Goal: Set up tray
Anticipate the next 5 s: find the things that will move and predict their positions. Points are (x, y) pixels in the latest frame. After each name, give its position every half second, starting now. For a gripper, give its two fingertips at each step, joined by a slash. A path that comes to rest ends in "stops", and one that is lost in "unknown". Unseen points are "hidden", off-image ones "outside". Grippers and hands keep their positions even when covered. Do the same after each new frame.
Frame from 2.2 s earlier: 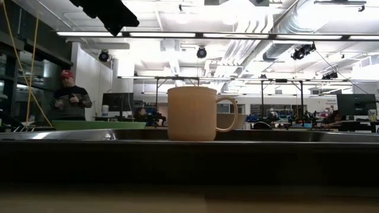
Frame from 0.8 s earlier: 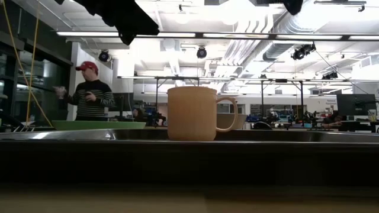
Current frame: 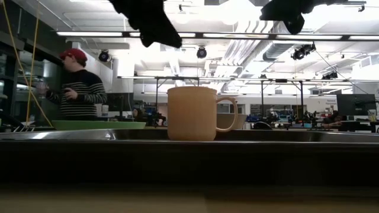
robot's left gripper: (181, 47)/(181, 43) (178, 56)/(178, 52) (180, 68)/(181, 64) (180, 76)/(182, 71) (180, 76)/(183, 70) (179, 73)/(182, 67) (175, 78)/(179, 72) (172, 82)/(176, 77) (172, 83)/(176, 78) (168, 85)/(171, 81) (172, 82)/(176, 77)
robot's right gripper: (260, 13)/(259, 17) (268, 16)/(267, 20) (274, 19)/(273, 22) (275, 24)/(274, 28) (276, 26)/(275, 30) (276, 28)/(275, 31) (276, 28)/(275, 32) (276, 29)/(275, 33) stops

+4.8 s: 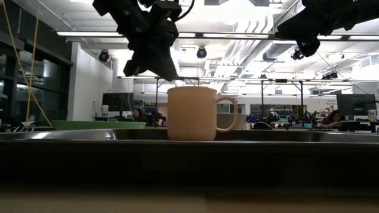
robot's left gripper: (172, 81)/(177, 76) (169, 84)/(173, 80) (183, 72)/(185, 70) (170, 46)/(171, 44) (171, 62)/(173, 60) (176, 79)/(178, 77) (187, 73)/(188, 72) (182, 76)/(183, 75) (170, 83)/(171, 82) (174, 82)/(176, 81) (172, 85)/(178, 80)

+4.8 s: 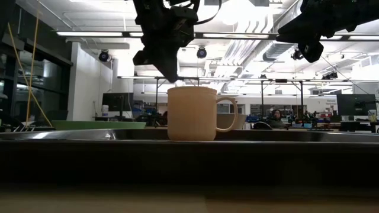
peach plastic mug: (194, 114) (194, 114) (194, 114) (192, 114) (190, 112) (188, 109) (183, 100) (161, 99) (150, 99) (152, 98) (147, 97)
robot's left gripper: (173, 83)/(176, 81) (170, 86)/(180, 78) (169, 91)/(180, 83) (171, 106)/(182, 101) (172, 111)/(180, 106) (175, 109)/(178, 108) (175, 100)/(176, 99) (152, 92)/(152, 92) (151, 92)/(151, 92) (158, 91)/(158, 91) (158, 91)/(158, 91)

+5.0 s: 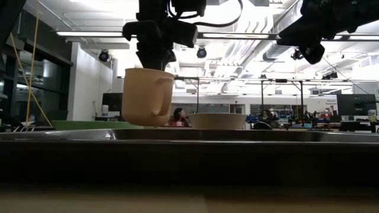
peach plastic mug: (147, 97) (145, 98) (138, 96) (138, 100) (138, 104) (136, 105) (136, 108) (136, 109) (133, 110) (126, 113) (129, 114)
robot's left gripper: (158, 91)/(158, 91) (160, 90)/(160, 90) (158, 90)/(158, 90) (166, 91)/(165, 91) (158, 99)/(158, 99) (156, 100)/(156, 100) (157, 102)/(156, 102) (157, 103)/(156, 103) (156, 104)/(155, 103) (149, 114)/(146, 113) (151, 114)/(145, 113)

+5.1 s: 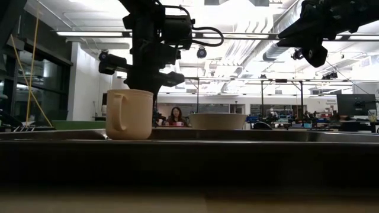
robot's left gripper: (151, 113)/(145, 113) (154, 110)/(148, 109) (157, 103)/(151, 103) (156, 102)/(150, 101) (158, 86)/(153, 86) (157, 69)/(152, 68) (150, 53)/(145, 53) (142, 47)/(138, 46) (134, 50)/(129, 48) (128, 50)/(123, 48) (114, 57)/(109, 56)

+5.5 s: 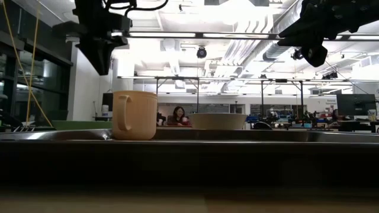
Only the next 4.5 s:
robot's left gripper: (107, 76)/(103, 76) (109, 77)/(104, 77) (110, 77)/(103, 77) (116, 80)/(106, 80) (110, 99)/(100, 97) (104, 111)/(94, 109) (99, 118)/(90, 117) (101, 123)/(93, 123) (102, 131)/(94, 131) (101, 131)/(92, 131)

